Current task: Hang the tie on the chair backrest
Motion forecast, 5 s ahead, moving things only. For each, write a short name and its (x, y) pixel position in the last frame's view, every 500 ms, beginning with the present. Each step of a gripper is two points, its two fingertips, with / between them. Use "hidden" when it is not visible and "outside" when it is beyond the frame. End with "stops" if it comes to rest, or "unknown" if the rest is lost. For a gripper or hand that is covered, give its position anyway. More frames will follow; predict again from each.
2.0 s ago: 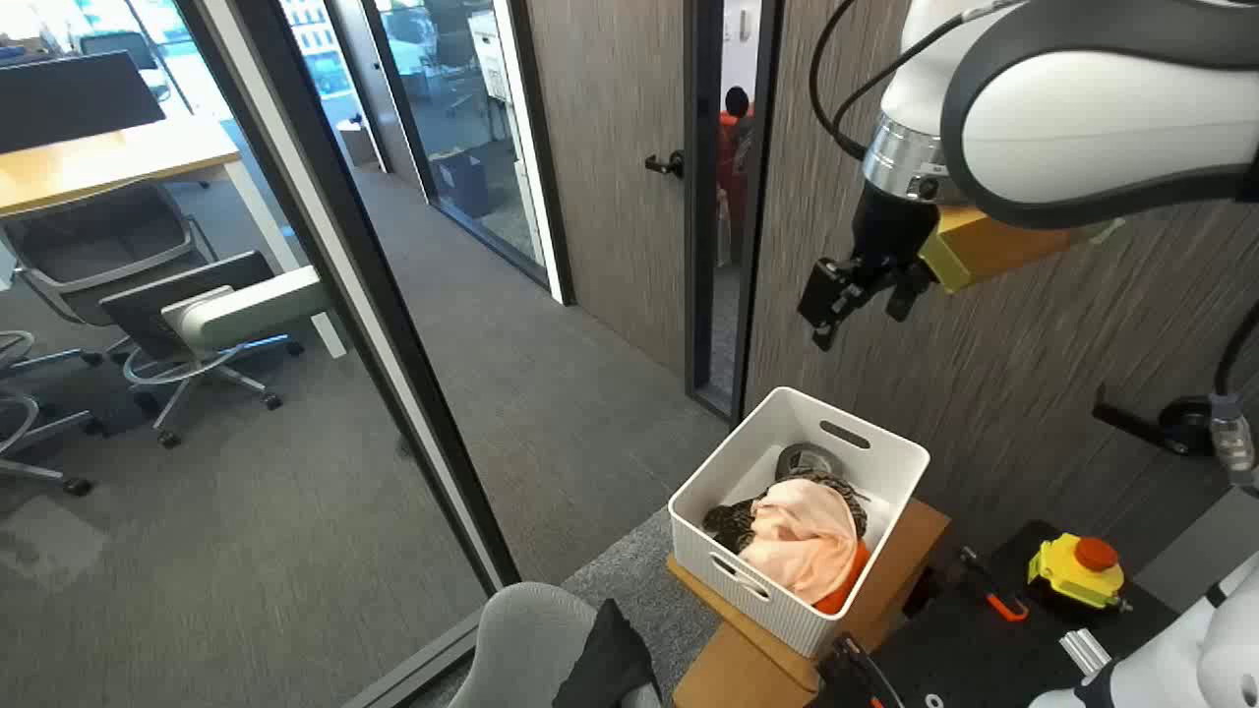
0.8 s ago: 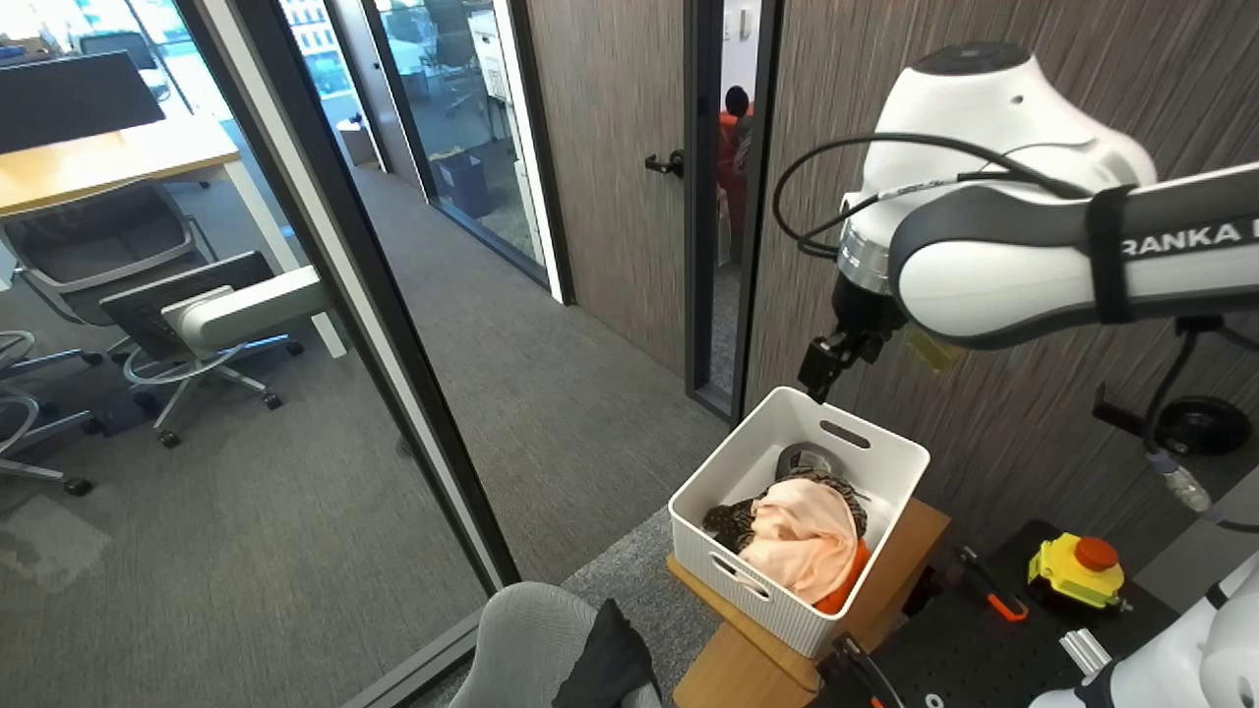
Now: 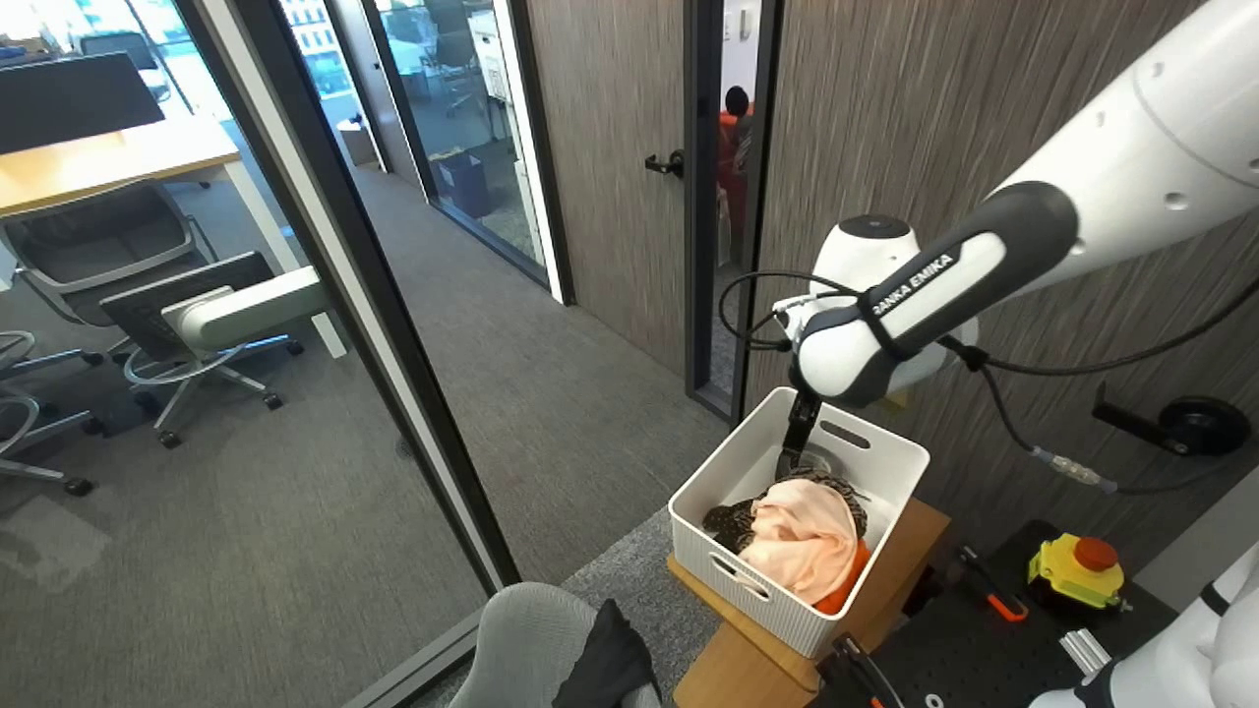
gripper: (801, 413)/(789, 454) (755, 443)/(751, 481) (749, 477)/(746, 513) (746, 488)/(741, 522) (740, 501)/(733, 533) (735, 514)/(727, 545) (734, 516)/(726, 547) (733, 522)/(726, 547) (731, 534)/(729, 542) stops

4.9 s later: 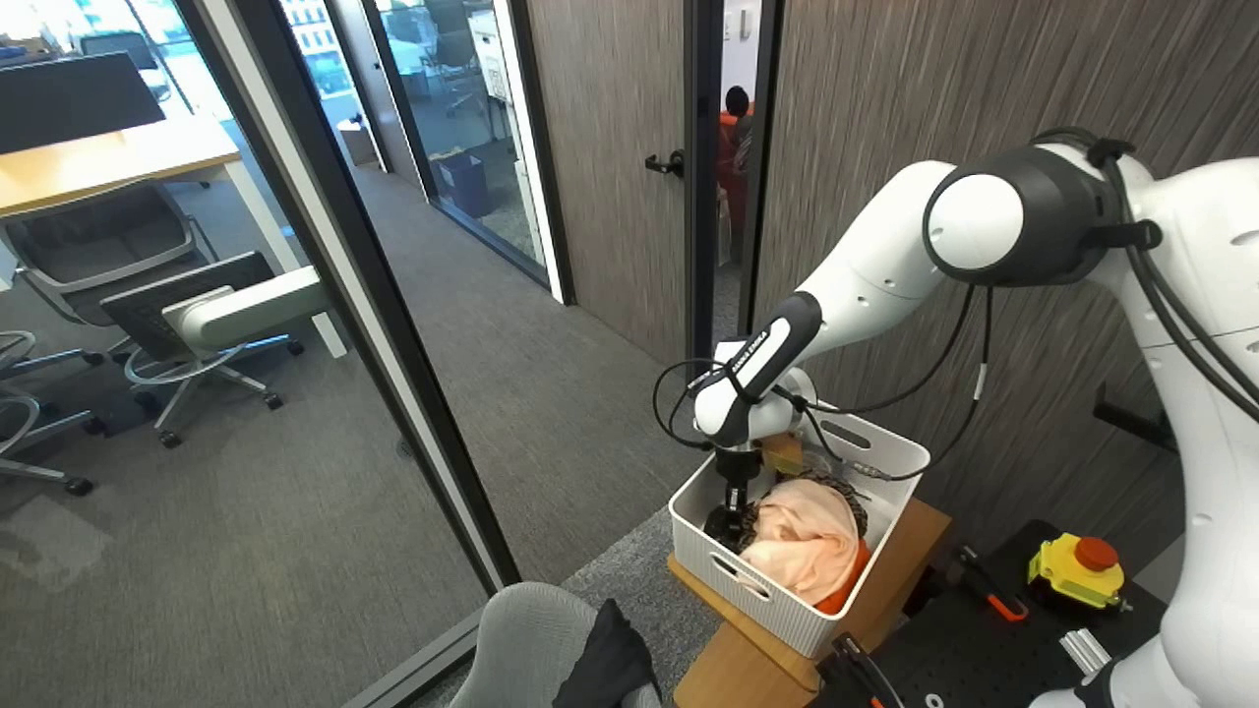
dark olive polka-dot tie: (738, 531) (743, 525) (751, 511) (750, 489) (696, 489) (660, 492) (628, 497) (604, 520) (581, 557) (568, 596) (569, 626)
gripper: (735, 537)/(735, 539) (747, 519)/(748, 521) (750, 493)/(751, 495) (748, 457)/(749, 459) (692, 449)/(695, 451) (631, 445)/(633, 447) (602, 440)/(605, 442) (595, 465)/(597, 467) (571, 523)/(573, 525) (544, 593)/(545, 596) (539, 667)/(541, 670)

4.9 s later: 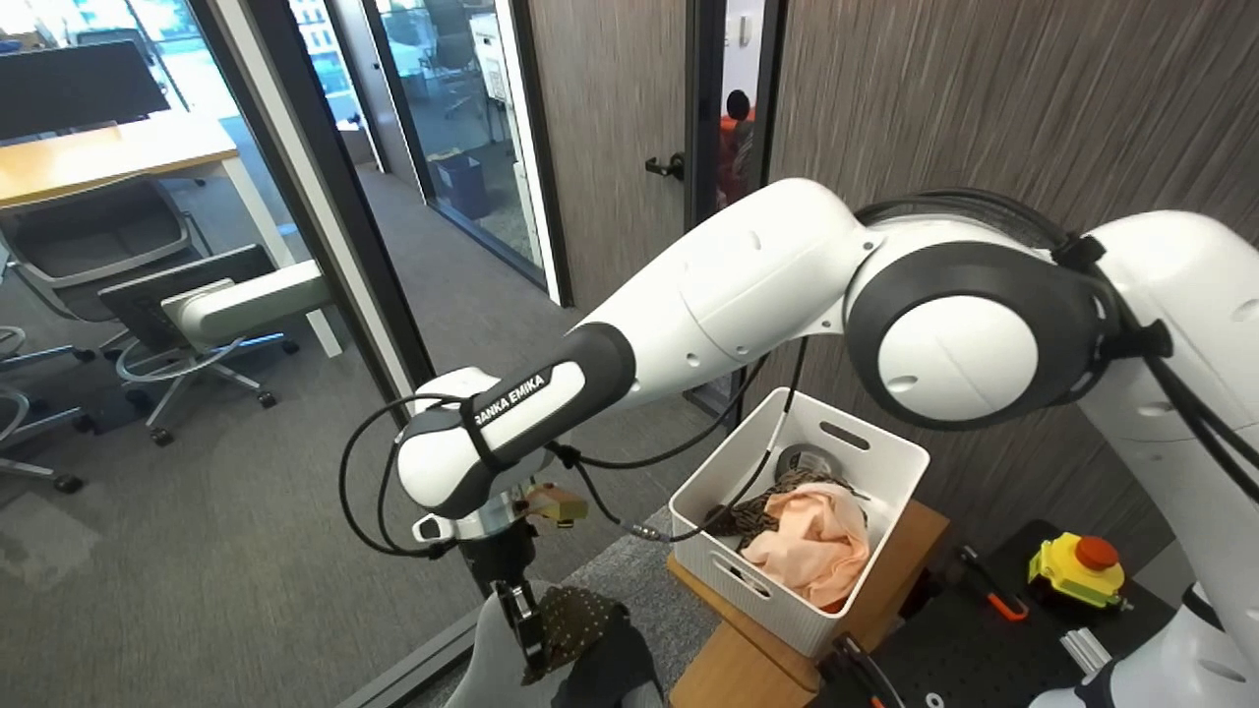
gripper: (538, 661)/(539, 663) (542, 674)/(544, 676) (535, 657)/(539, 662) (528, 638)/(539, 656) (552, 604)/(567, 625) (584, 565)/(600, 583) (611, 475)/(622, 502) (641, 415)/(640, 455) (698, 405)/(681, 452) (781, 423)/(750, 477) (902, 415)/(866, 470)

